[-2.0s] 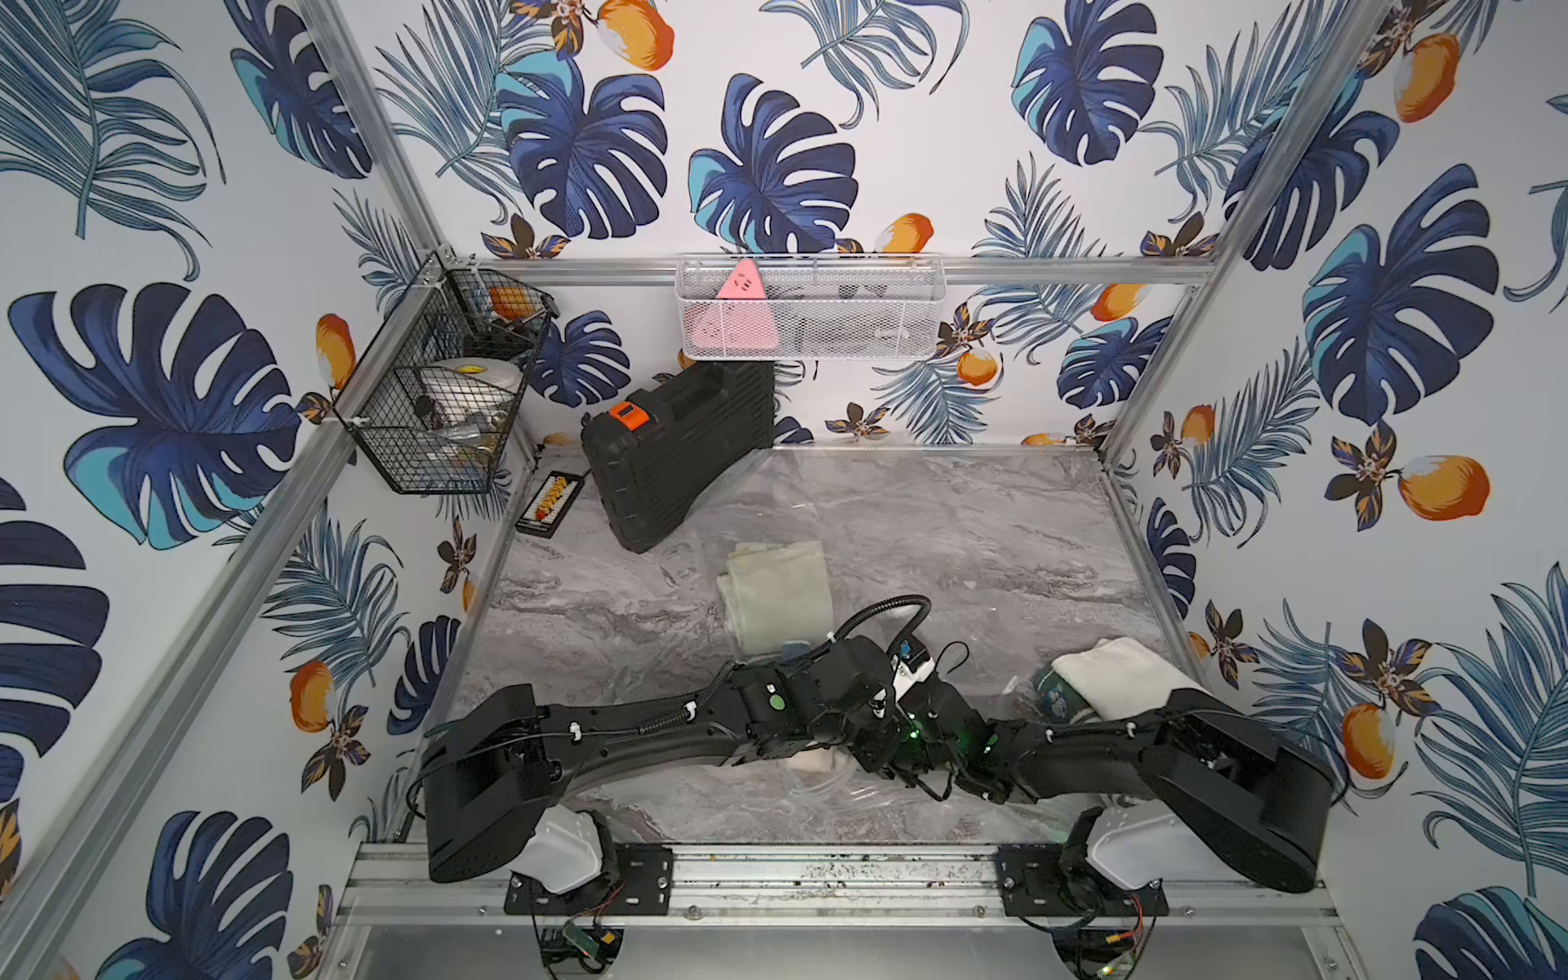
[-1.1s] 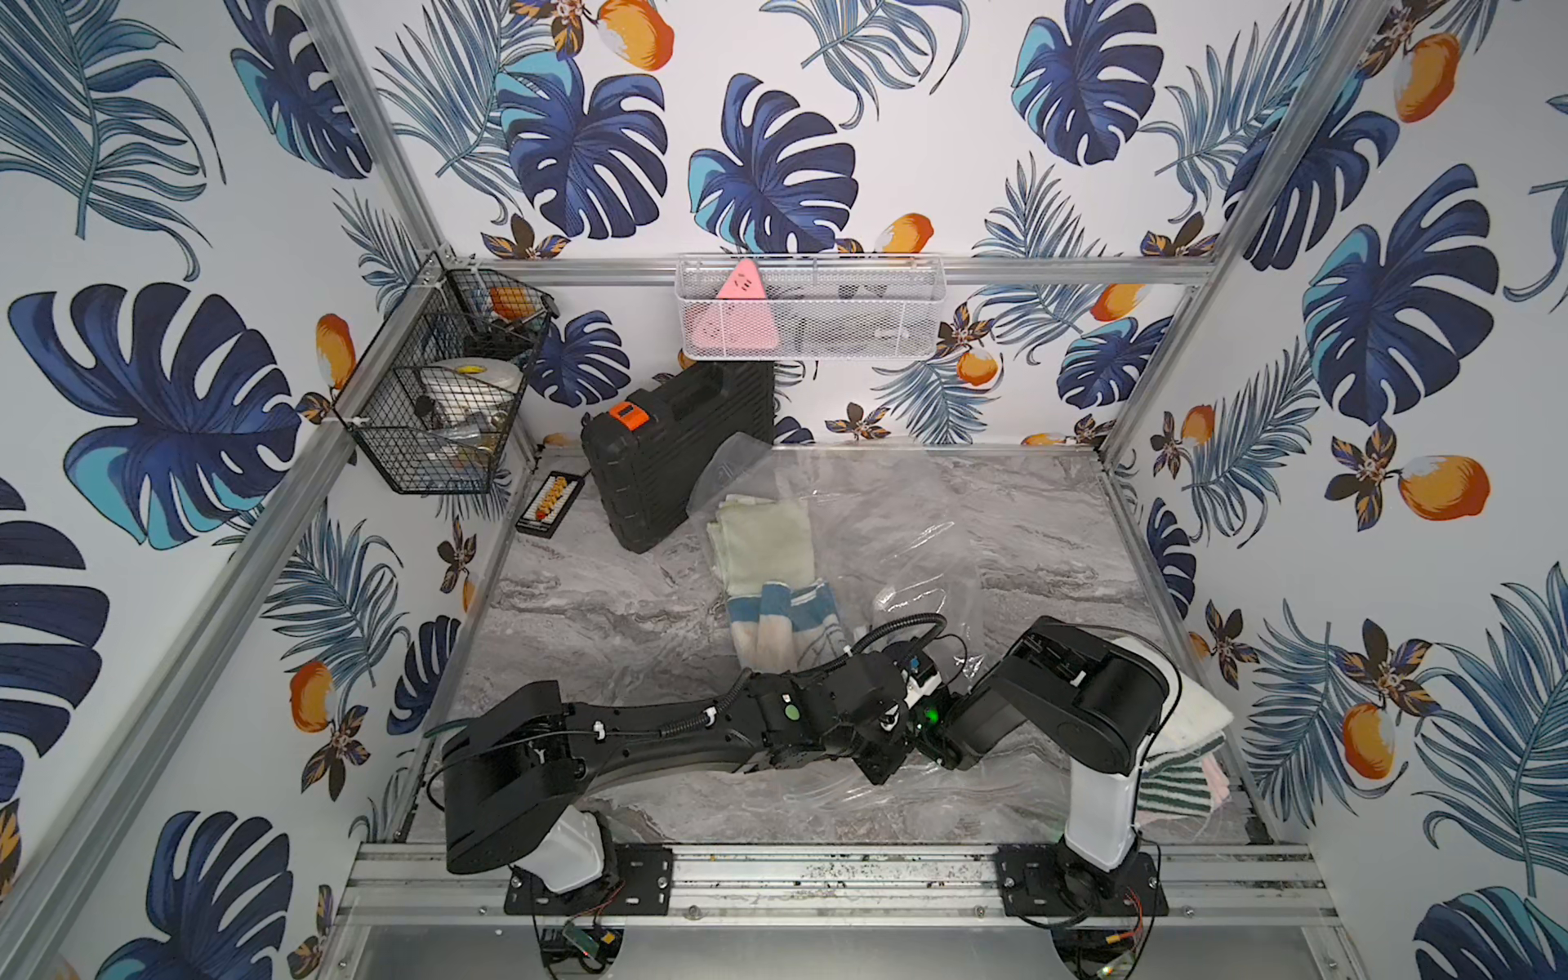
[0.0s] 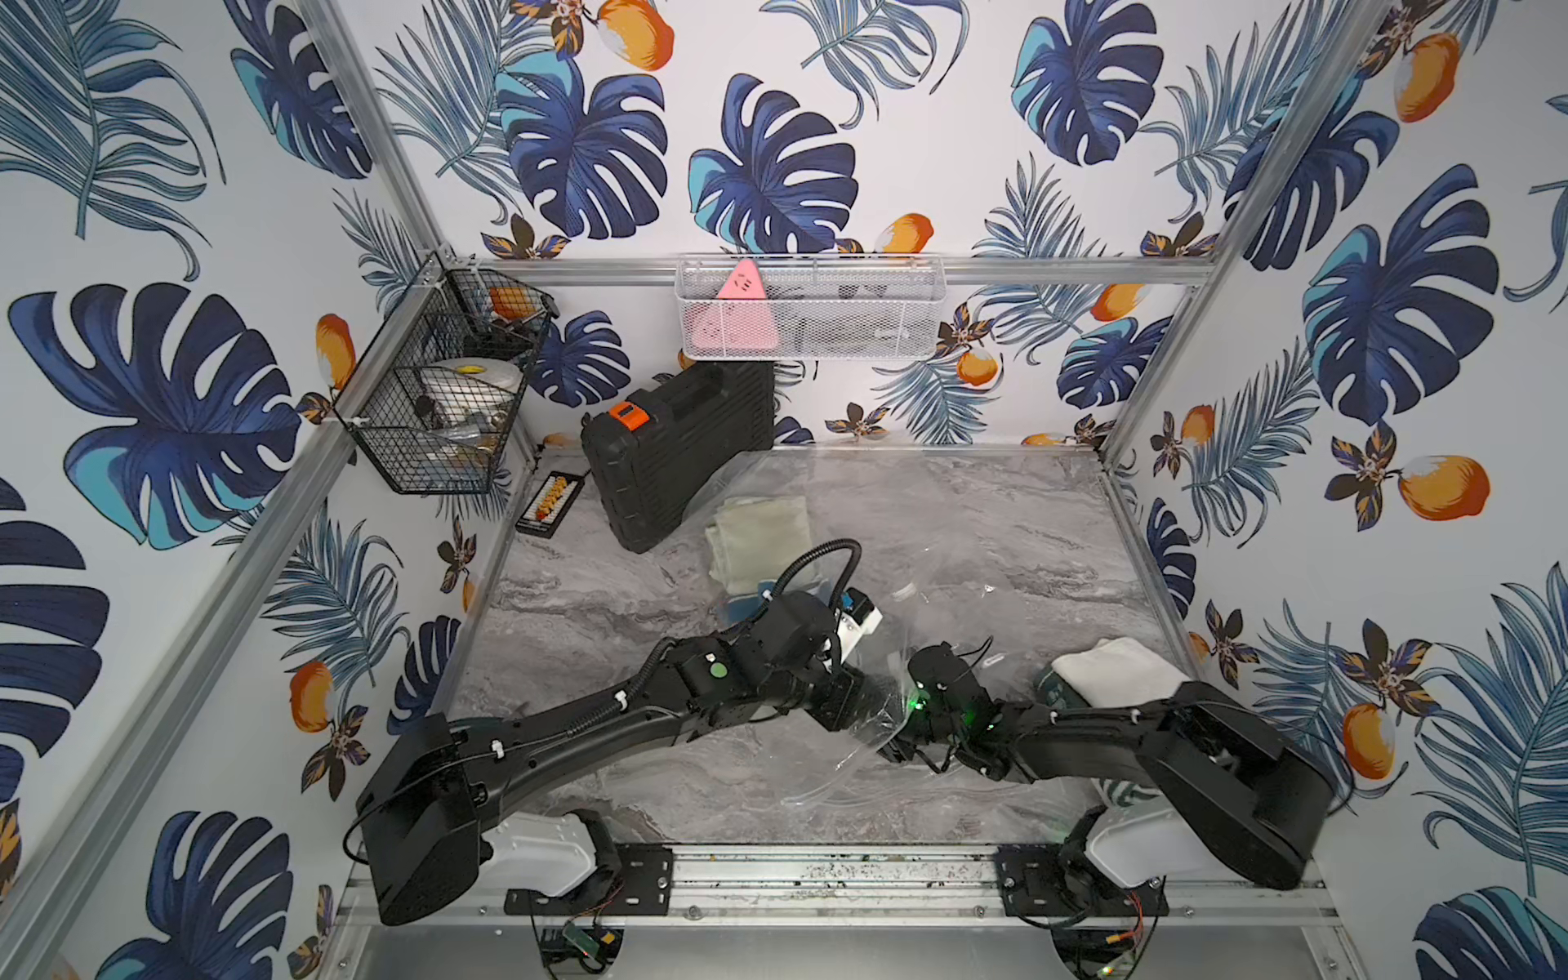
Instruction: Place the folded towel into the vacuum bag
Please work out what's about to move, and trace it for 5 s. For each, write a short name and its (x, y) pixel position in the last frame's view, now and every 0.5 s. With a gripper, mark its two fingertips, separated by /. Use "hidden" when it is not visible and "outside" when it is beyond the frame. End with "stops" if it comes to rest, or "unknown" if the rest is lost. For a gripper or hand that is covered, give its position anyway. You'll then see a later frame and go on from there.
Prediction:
white folded towel: (1142, 693) (1139, 696) (1137, 698) (1137, 698) (1137, 698) (1135, 698) (1127, 696) (1099, 674) (1086, 667) stops
green and white striped towel: (1125, 737) (1125, 737) (1125, 737) (1125, 737) (1125, 737) (1125, 737) (1119, 734) (1104, 715) (1095, 706) stops
pink folded towel: hidden hidden (1152, 750) hidden (1152, 750) (1152, 750) hidden (1127, 728) stops
robot's left gripper: (861, 684)/(882, 699) (839, 638)/(861, 643) (767, 668)/(787, 670) (808, 642)/(830, 645) (811, 659)/(833, 662) (824, 654)/(846, 658) (827, 656)/(849, 660) (836, 664)/(858, 669) (853, 671)/(876, 678) (870, 686)/(893, 695) (867, 682)/(889, 692)
robot's right gripper: (830, 702)/(850, 729) (901, 733)/(937, 757) (925, 660)/(970, 676) (899, 693)/(932, 703) (955, 635)/(1013, 662) (1093, 664)/(1158, 713) (1071, 707)/(1113, 747) (1042, 683)/(1083, 714) (1096, 649)/(1143, 699) (1105, 660)/(1139, 708) (1116, 673)/(1125, 686)

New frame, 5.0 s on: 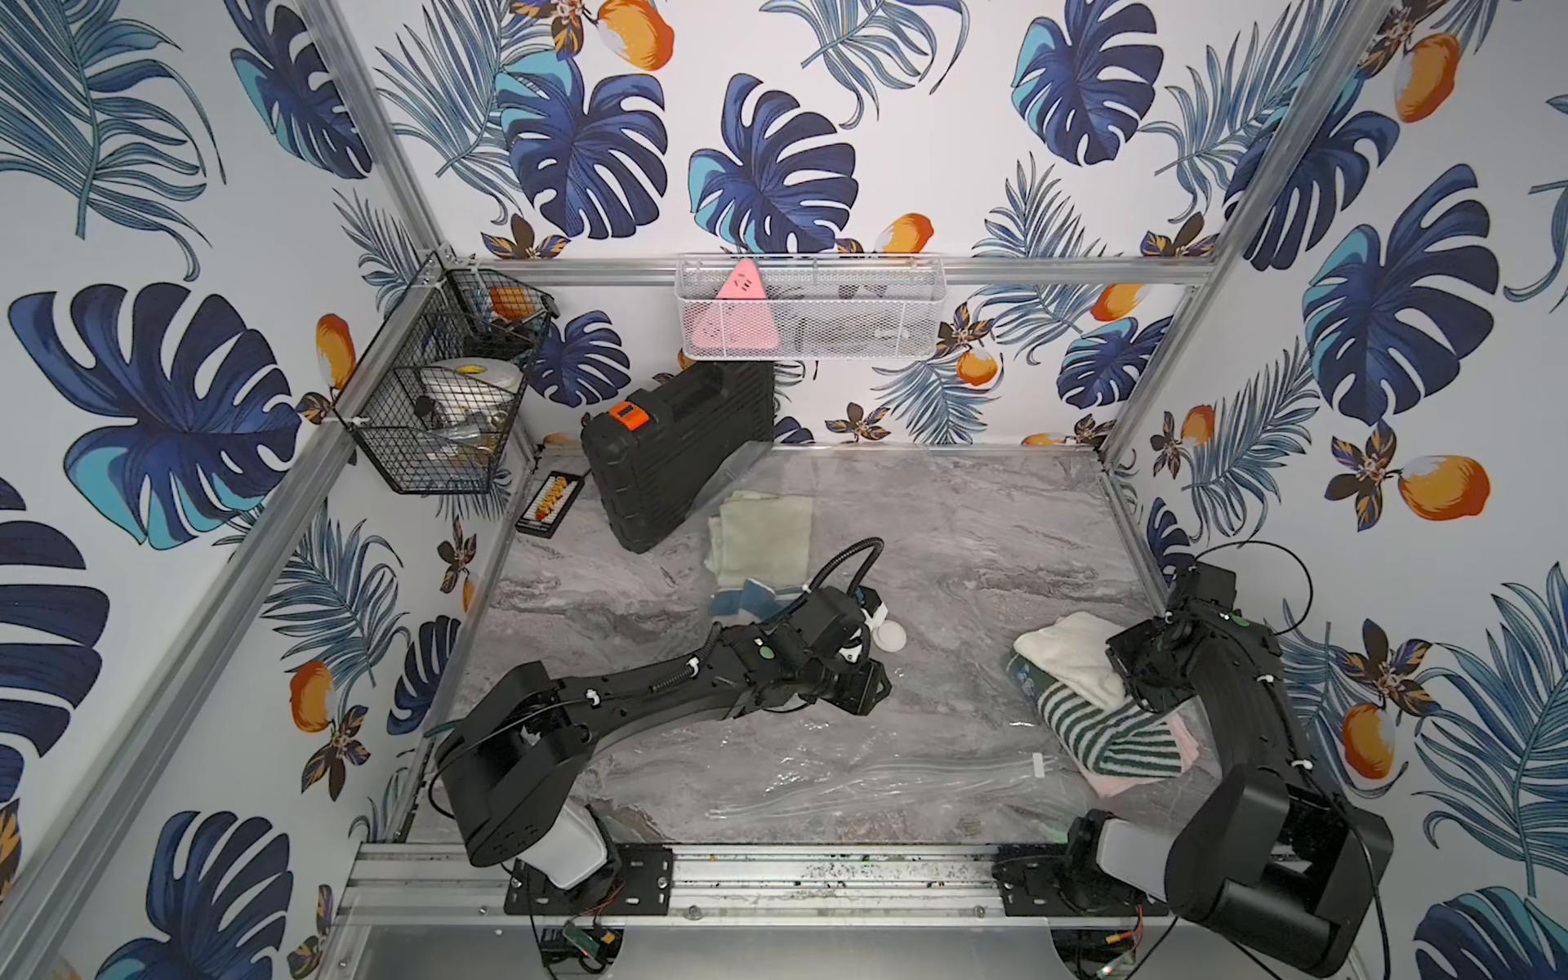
white folded towel: (1085, 661) (926, 610) (877, 665) (886, 670) (891, 672) (896, 675) (903, 677) (910, 678) (923, 659) (946, 634) (976, 659)
robot's left gripper: (866, 679)/(889, 689) (813, 629)/(836, 633) (805, 637)/(829, 639) (864, 671)/(882, 676) (872, 676)/(890, 680) (894, 676)/(907, 678) (876, 663)/(890, 664) (833, 658)/(847, 660) (818, 652)/(836, 655) (861, 724)/(888, 761) (861, 779)/(881, 828)
robot's right gripper: (1118, 670)/(1125, 680) (960, 576)/(963, 578) (898, 658)/(929, 673) (915, 679)/(943, 699) (949, 676)/(953, 678) (928, 664)/(934, 664) (906, 691)/(921, 693) (883, 703)/(934, 695) (918, 683)/(933, 682) (943, 651)/(957, 653) (975, 682)/(988, 685)

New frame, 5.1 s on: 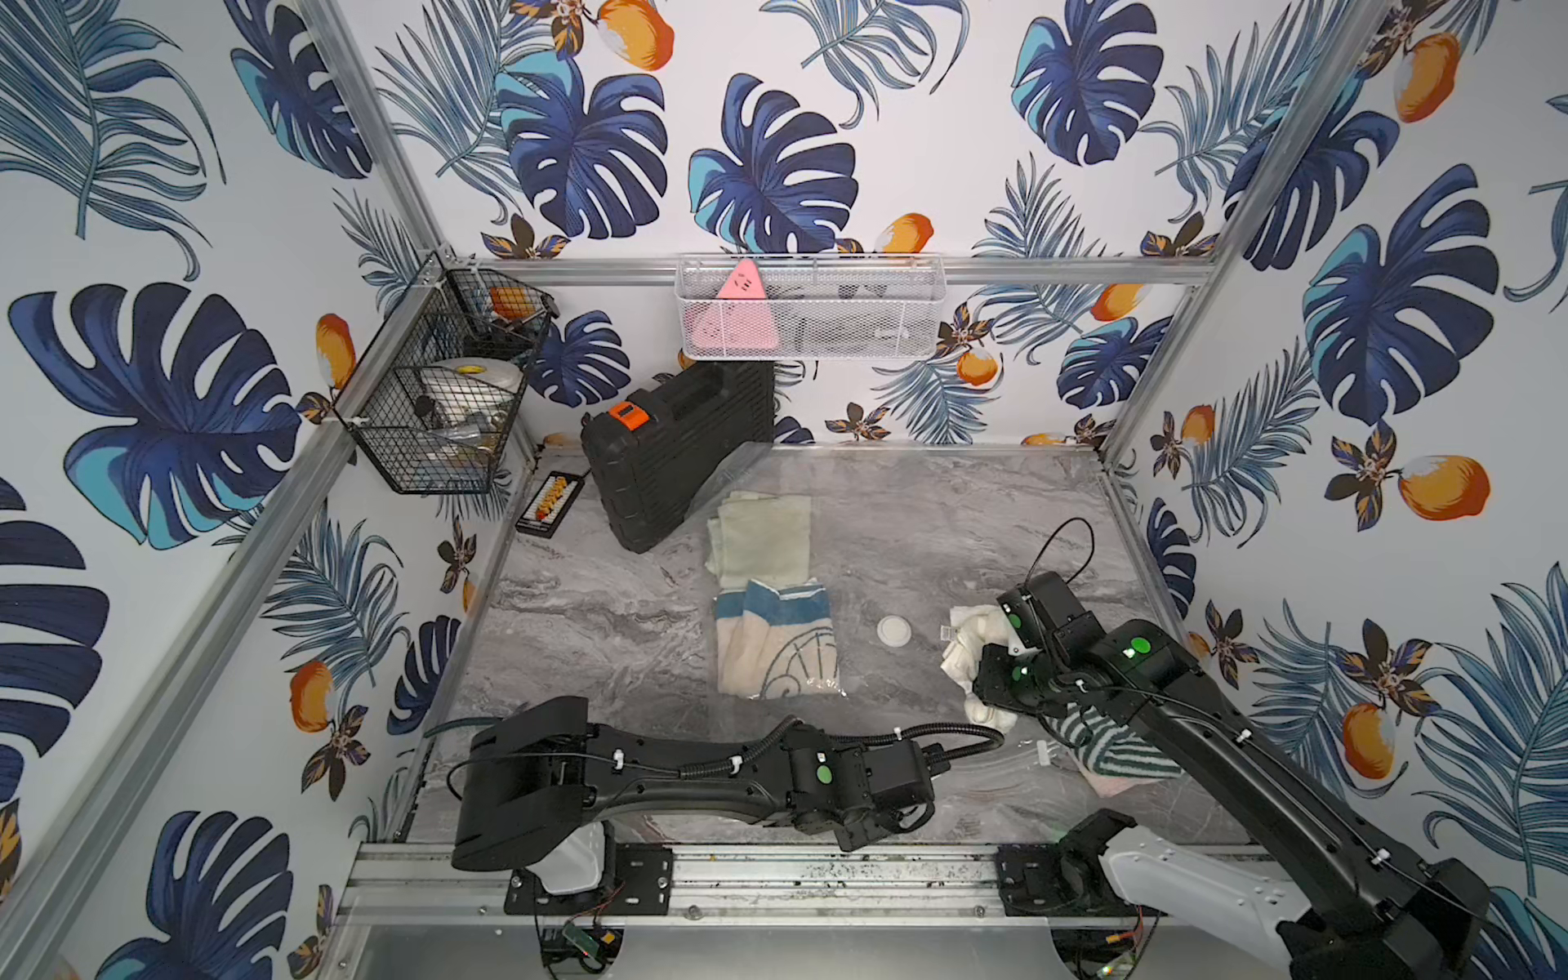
white folded towel: (983, 664) (1000, 698) (972, 716) (938, 733) (903, 749) (904, 744) (919, 742) stops
robot's left gripper: (862, 772)/(879, 819) (881, 726)/(882, 726) (899, 665)/(901, 667) (911, 654)/(912, 655) (903, 654)/(904, 655) (911, 675)/(913, 676) (912, 687)/(914, 688) (920, 688)/(921, 690) (921, 682)/(922, 684) (929, 688)/(931, 689) (922, 673)/(923, 674)
robot's right gripper: (975, 687)/(989, 690) (986, 717)/(1000, 721) (952, 760)/(964, 763) (907, 774)/(921, 774) (881, 782)/(894, 780) (912, 741)/(925, 741) (907, 744)/(956, 749) (933, 760)/(983, 771) (963, 720)/(1010, 738) (971, 732)/(1018, 750) (947, 746)/(994, 755)

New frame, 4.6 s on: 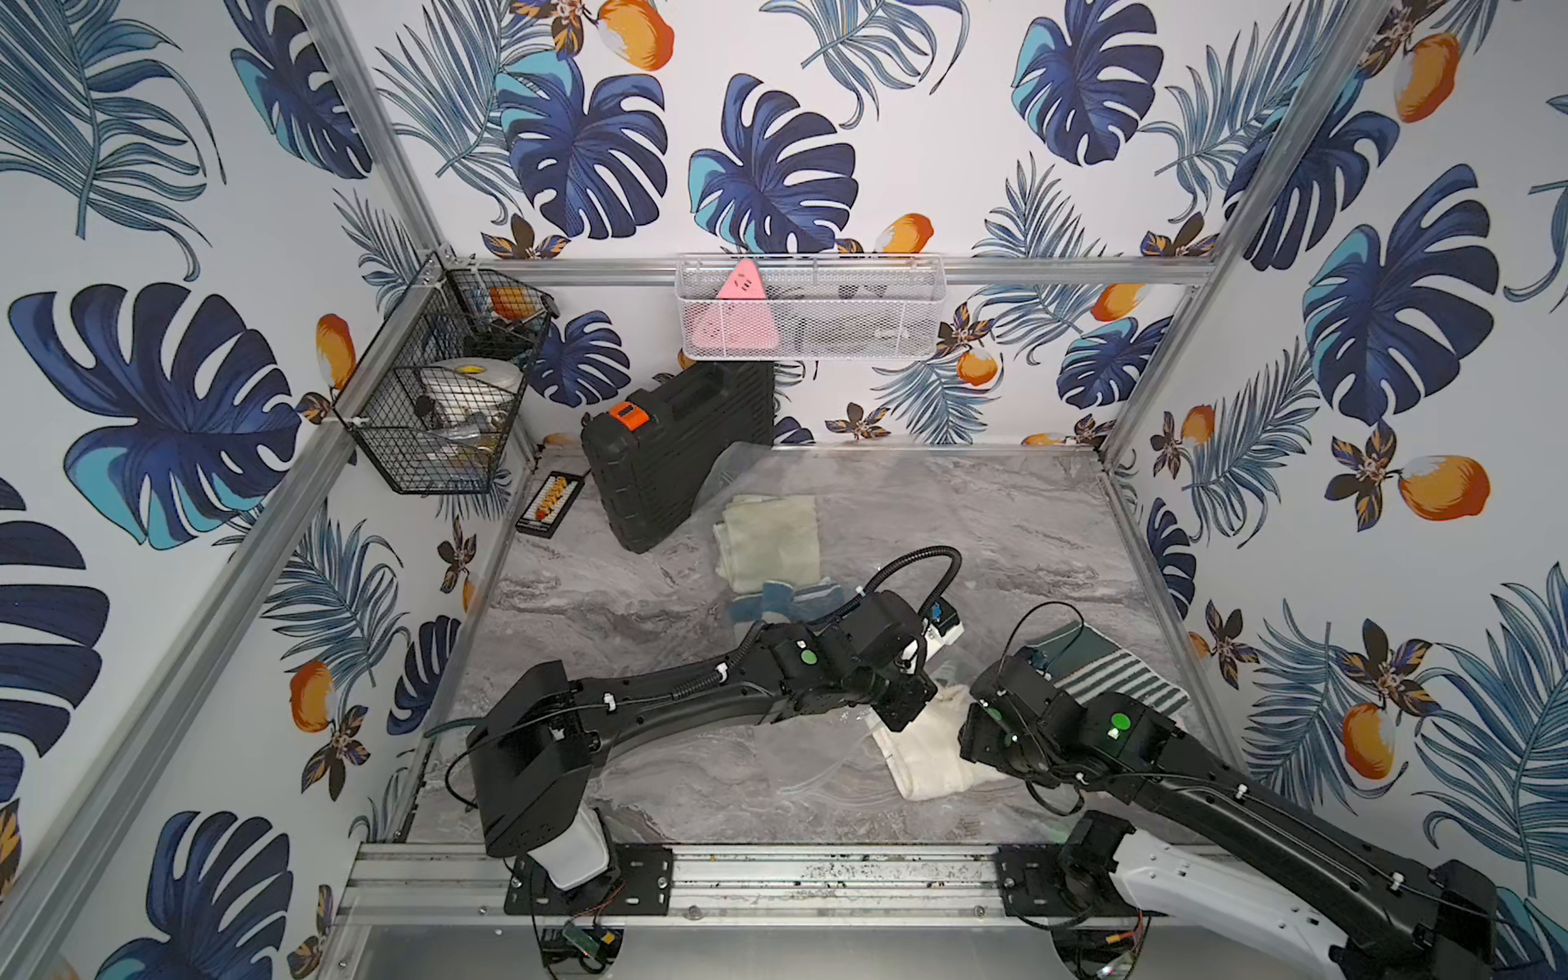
white folded towel: (933, 740) (929, 740) (916, 730) (907, 723) (912, 716) (936, 691) (951, 684) (957, 674) (968, 649) (929, 608) (921, 603)
robot's left gripper: (930, 688)/(931, 690) (924, 671)/(925, 672) (948, 653)/(949, 654) (939, 657)/(940, 658) (936, 677)/(937, 678) (945, 701)/(946, 702) stops
robot's right gripper: (961, 736)/(1009, 752) (946, 743)/(995, 753) (948, 743)/(964, 745) (962, 726)/(1000, 735) (921, 749)/(947, 764) (963, 706)/(973, 719) (944, 679)/(966, 713) (945, 686)/(950, 696) (982, 687)/(983, 692) (928, 639)/(928, 643) (933, 651)/(933, 656)

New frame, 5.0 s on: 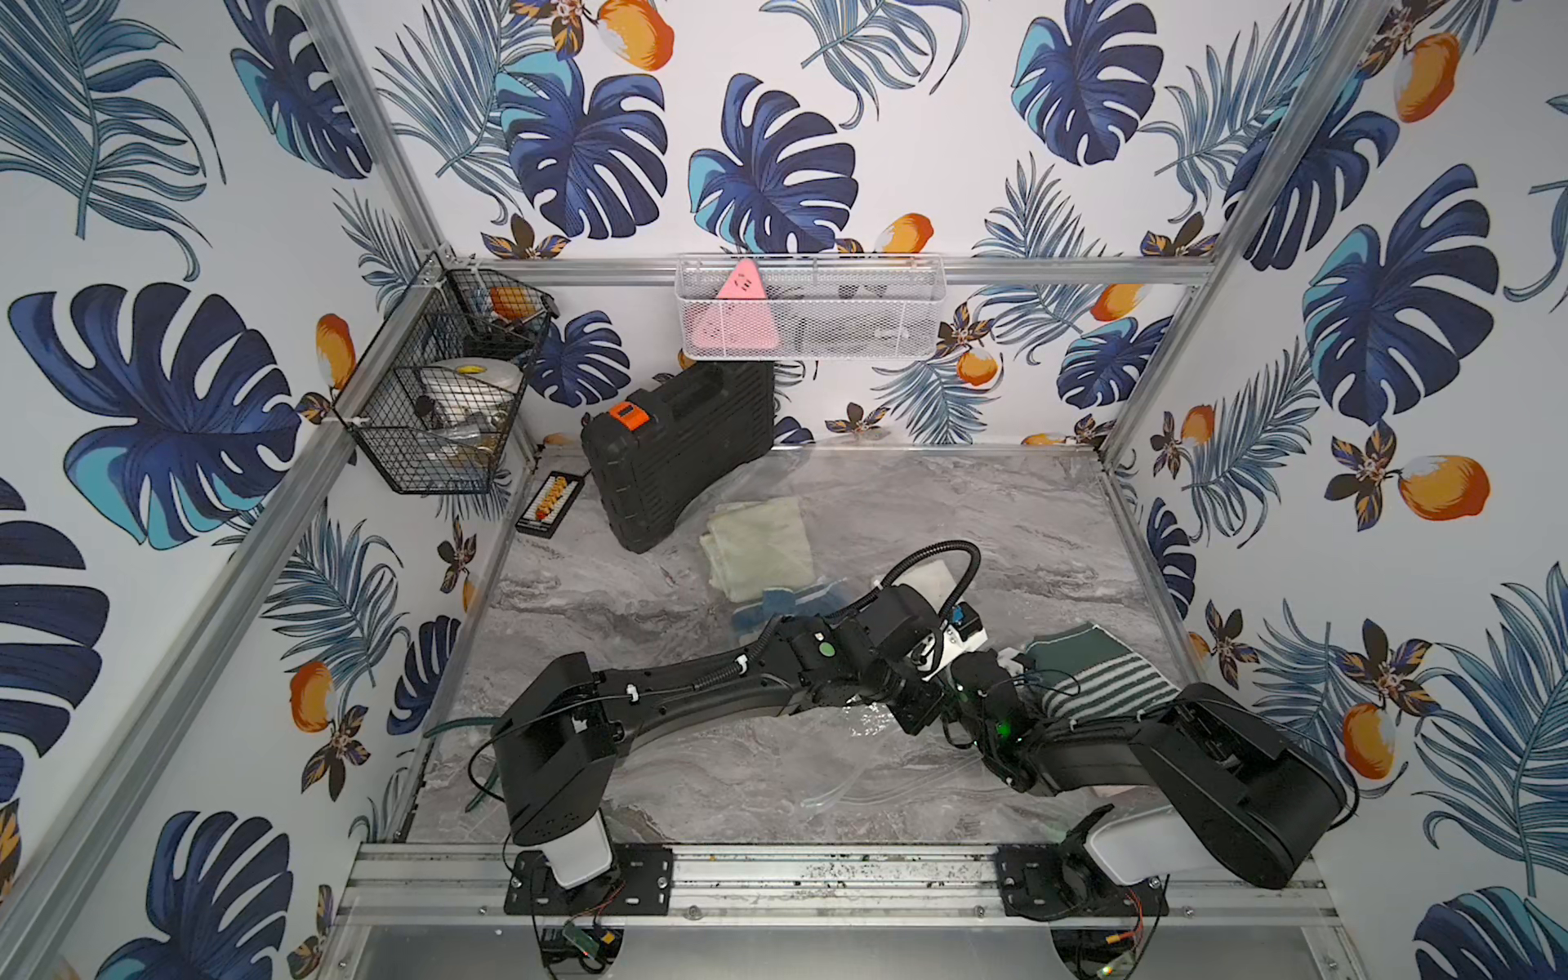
white folded towel: (921, 603) (894, 588) (899, 590) (906, 590) (904, 595) (896, 604) (891, 616) stops
green and white striped towel: (1102, 688) (1102, 688) (1102, 688) (1102, 693) (1102, 703) (1102, 703) (1102, 703) (1102, 703) (1102, 703) (1088, 672) (1007, 640)
pink folded towel: (1120, 723) (1120, 723) (1120, 723) (1120, 723) (1120, 723) (1120, 723) (1120, 723) (1120, 723) (1120, 723) (1104, 713) (1081, 698)
robot's left gripper: (953, 701)/(954, 702) (946, 698)/(946, 699) (935, 677)/(937, 679) (903, 620)/(921, 628) (891, 628)/(916, 637) (814, 680)/(837, 680) (769, 650)/(794, 647) (869, 672)/(896, 683) (892, 697)/(917, 712) (890, 698)/(915, 712) (886, 732)/(910, 746)
robot's right gripper: (933, 651)/(933, 656) (901, 618)/(901, 619) (905, 649)/(915, 676) (954, 650)/(986, 674) (953, 587)/(1000, 601) (883, 634)/(920, 640) (830, 672)/(865, 675) (991, 646)/(1056, 664) (1020, 694)/(1083, 704) (1058, 668)/(1063, 669) (986, 605)/(991, 605)

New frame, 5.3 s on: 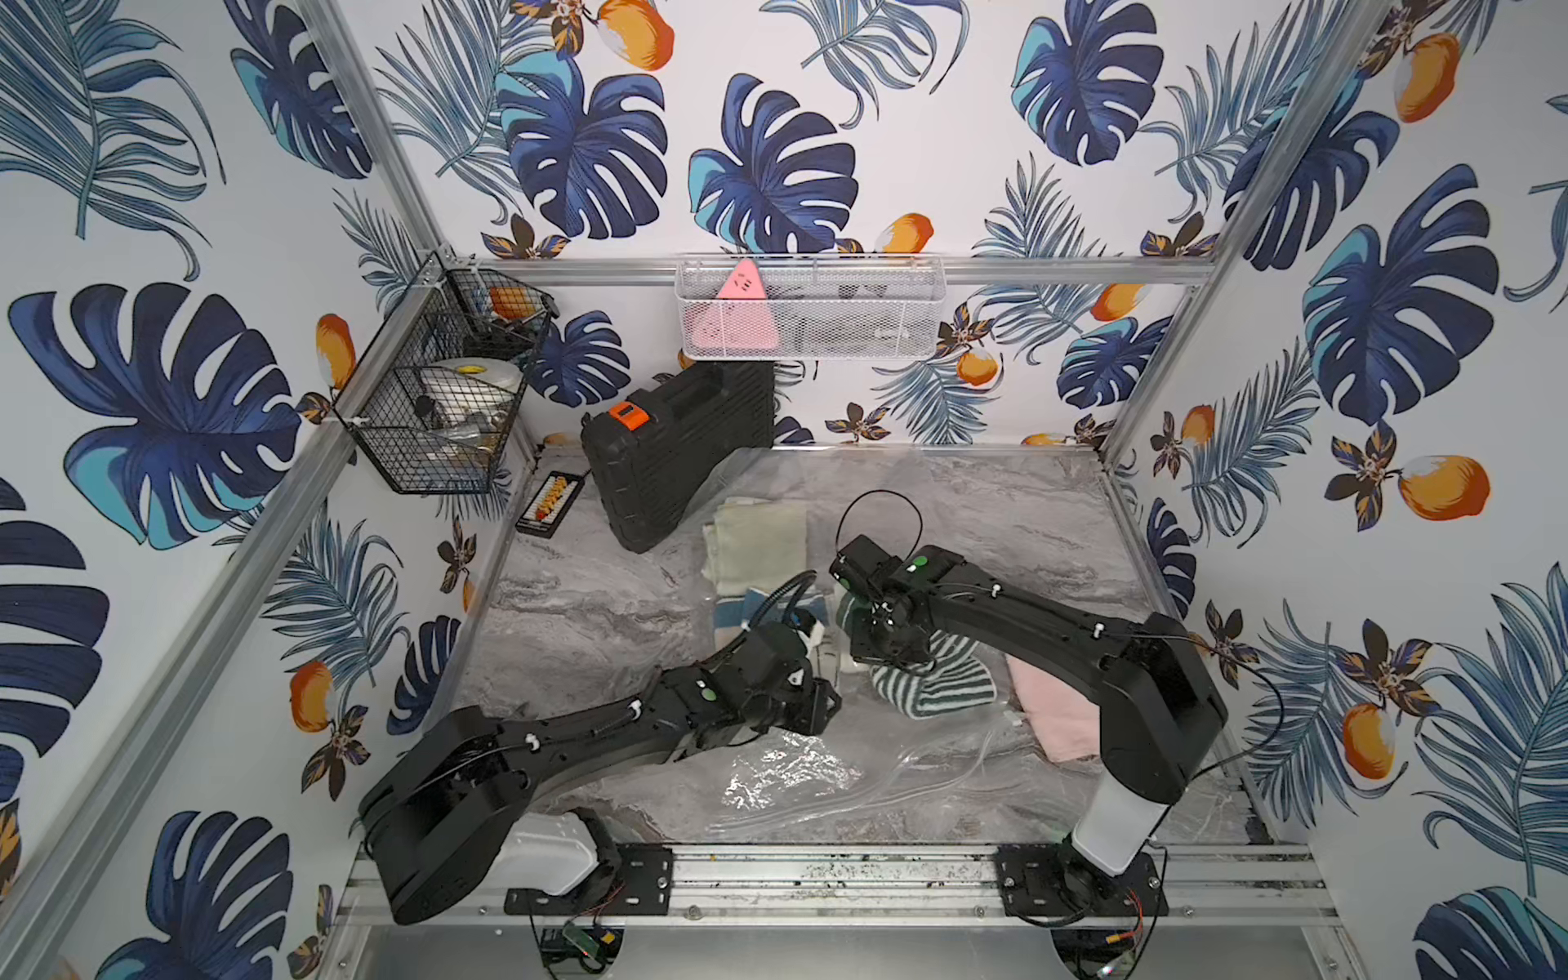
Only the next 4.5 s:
green and white striped towel: (921, 661) (873, 665) (860, 666) (851, 668) (829, 650) (833, 670) (830, 678) (819, 689) (788, 702) (776, 709)
robot's left gripper: (817, 698)/(842, 705) (782, 661)/(813, 662) (811, 706)/(844, 726) (800, 705)/(836, 728) (764, 692)/(801, 709) (781, 688)/(815, 705) (793, 688)/(799, 691) (763, 687)/(766, 689) (731, 699)/(743, 702) (721, 660)/(744, 664)
robot's right gripper: (877, 657)/(881, 657) (812, 647)/(843, 664) (912, 665)/(944, 690) (882, 655)/(884, 657) (834, 615)/(836, 617) (854, 645)/(858, 650) (857, 649)/(862, 656) (859, 642)/(881, 673) (824, 696)/(839, 714) (816, 726)/(836, 745)

